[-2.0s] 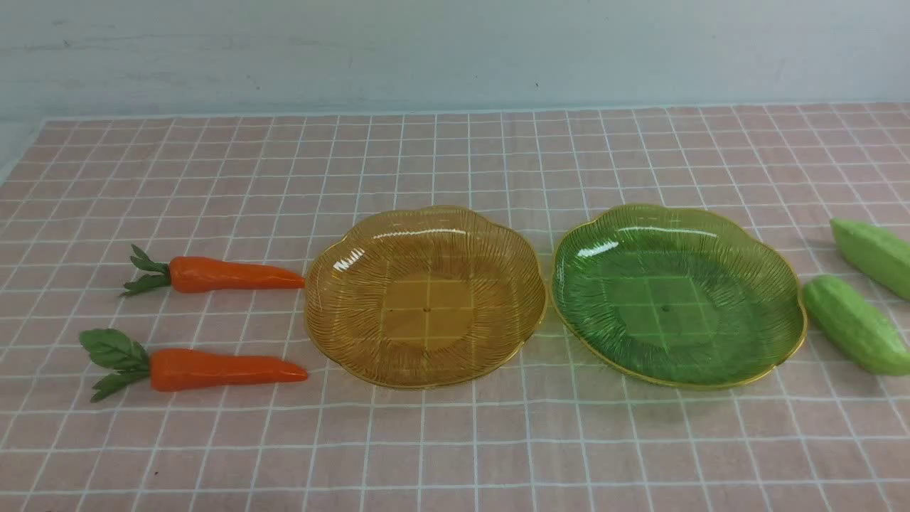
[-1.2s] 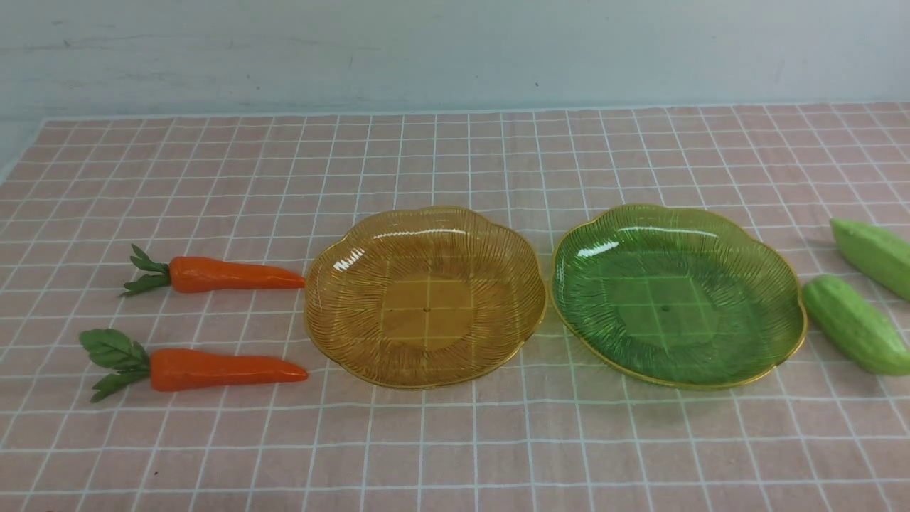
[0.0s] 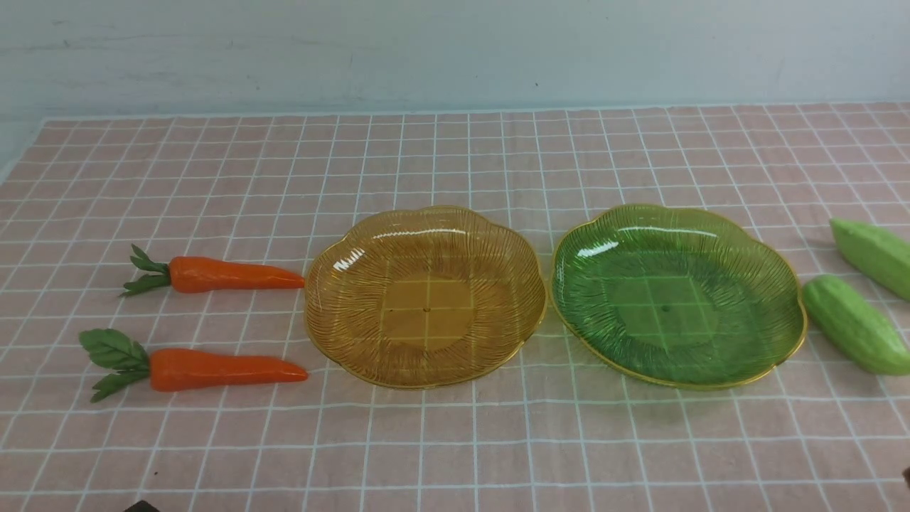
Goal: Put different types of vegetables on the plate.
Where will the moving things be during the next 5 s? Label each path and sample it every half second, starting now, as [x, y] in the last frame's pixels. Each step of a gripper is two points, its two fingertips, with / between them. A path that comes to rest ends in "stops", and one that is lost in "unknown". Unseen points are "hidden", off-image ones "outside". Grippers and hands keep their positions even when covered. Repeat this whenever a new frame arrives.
green cucumber: [857, 324] [857, 324] [857, 324] [857, 324] [855, 323] [848, 301] [845, 210] [638, 311] [626, 324] stops
right gripper: outside outside outside [859, 313]/[909, 294] [838, 336]/[903, 323] [817, 330]/[883, 319] [795, 230]/[867, 223] [640, 302]/[702, 283] [845, 247]/[909, 232] [874, 277]/[909, 257] [892, 273]/[909, 269]

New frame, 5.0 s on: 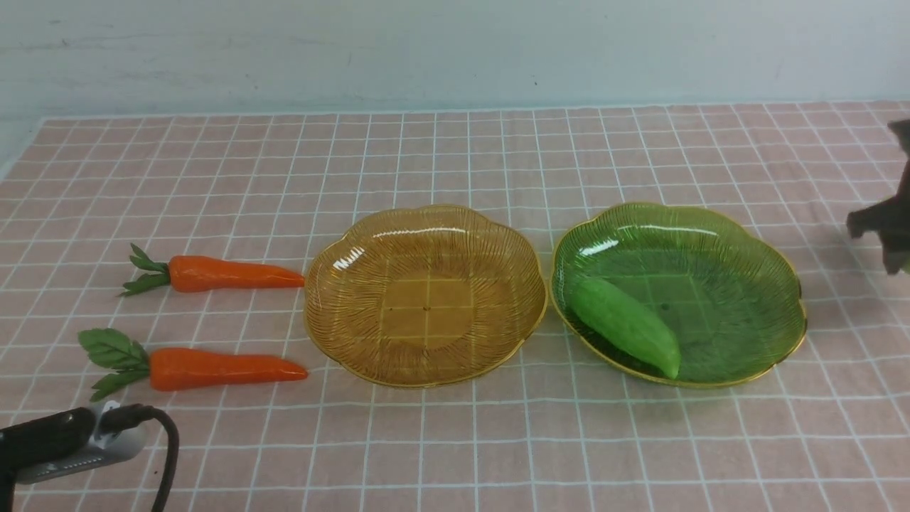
carrot with broad leaves: [193, 367] [193, 367] [193, 367] [193, 367] [193, 369] [192, 369] [194, 356] [200, 334] [207, 311] [293, 251] [398, 237]
green cucumber: hidden [737, 242] [721, 310] [729, 303] stops
left gripper: outside outside [202, 461]/[199, 486] [229, 356]/[193, 411] [232, 357]/[214, 408] [235, 346]/[222, 386] [244, 328]/[234, 368] [247, 319]/[240, 352] [249, 311]/[245, 336] [320, 269]/[311, 290] [384, 238]/[351, 263]
right gripper: [892, 273]/[909, 269] [717, 274]/[779, 270] [681, 300]/[761, 292] [694, 320]/[775, 320] [697, 322]/[771, 321] [697, 323]/[771, 321] [697, 323]/[771, 321] [697, 323]/[771, 321] [697, 323]/[771, 321] [692, 323]/[767, 322] [687, 324]/[762, 323]

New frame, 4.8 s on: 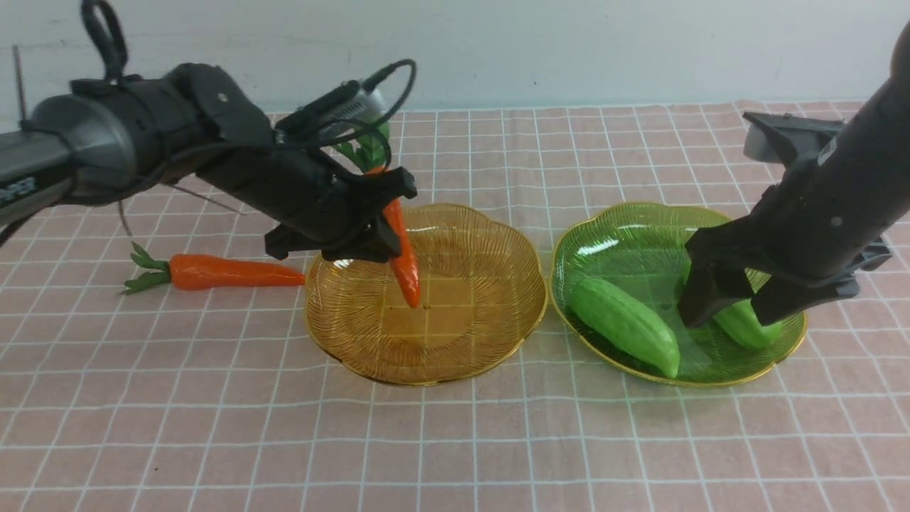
carrot with broad leaves: [387, 213] [415, 272] stops
carrot with narrow leaves: [212, 273] [212, 273] [215, 270] [219, 267] [236, 267] [308, 279] [366, 289] stops
left gripper: [400, 238]/[385, 257] [360, 238]/[300, 270] [322, 250]/[277, 278] [285, 262]/[254, 285] [268, 276]/[247, 293] [336, 296]/[303, 302] [386, 301]/[348, 298] [368, 246]/[344, 247] [350, 192]/[341, 196] [333, 152]/[324, 156] outside

